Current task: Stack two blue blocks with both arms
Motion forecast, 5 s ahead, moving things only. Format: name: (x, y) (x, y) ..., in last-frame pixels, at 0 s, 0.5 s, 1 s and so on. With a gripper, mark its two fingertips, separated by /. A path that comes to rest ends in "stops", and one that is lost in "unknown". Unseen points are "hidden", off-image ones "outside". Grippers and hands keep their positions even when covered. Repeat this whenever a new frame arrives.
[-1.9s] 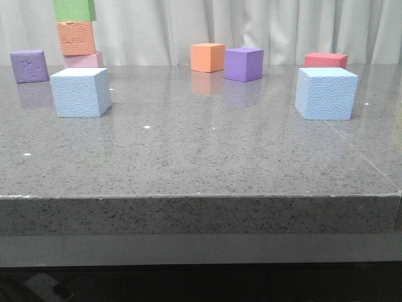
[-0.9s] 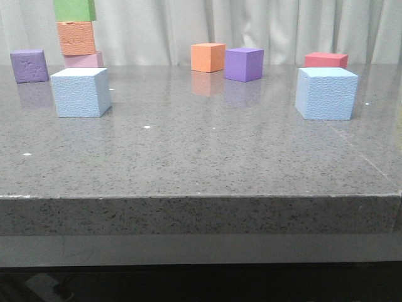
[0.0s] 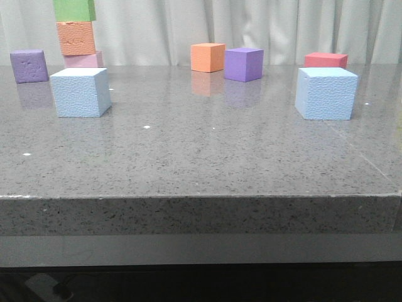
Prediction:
light blue block: (327, 93) (327, 93) (327, 93) (327, 93) (327, 93) (327, 93) (327, 93) (327, 93) (327, 93) (327, 93) (278, 75)
robot's right gripper: outside outside outside outside outside outside (382, 10)/outside (320, 29)/(369, 25) (303, 59)/(346, 63) (297, 84)/(337, 88) (259, 68)/(295, 71)

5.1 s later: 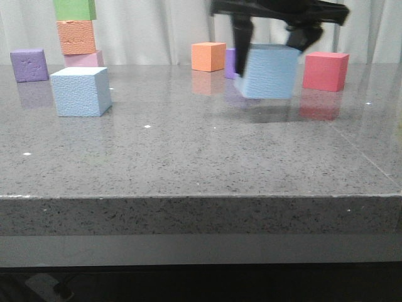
light blue block: (267, 71) (220, 91) (209, 94) stops
robot's left gripper: outside outside outside outside outside outside outside outside outside (18, 3)/outside (49, 48)/(93, 46)
robot's right gripper: (242, 62)/(277, 65) (197, 83)/(232, 84) (184, 76)/(224, 80) (208, 40)/(253, 37) outside outside outside outside stops

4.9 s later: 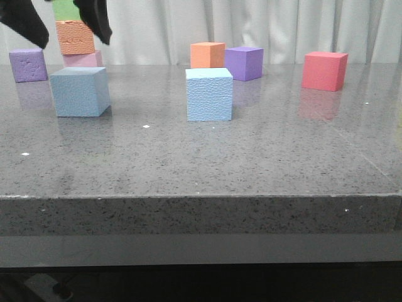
light blue block: (81, 92) (81, 92) (83, 80) (137, 30) (191, 12) (208, 28) (208, 40) (207, 52) stops
robot's left gripper: (49, 41)/(93, 38) (57, 90)/(99, 90) (64, 90)/(97, 90) (114, 27)/(137, 25) outside (201, 19)/(205, 31) (205, 27)/(206, 41) (205, 26)/(207, 42) (206, 23)/(210, 39) outside outside

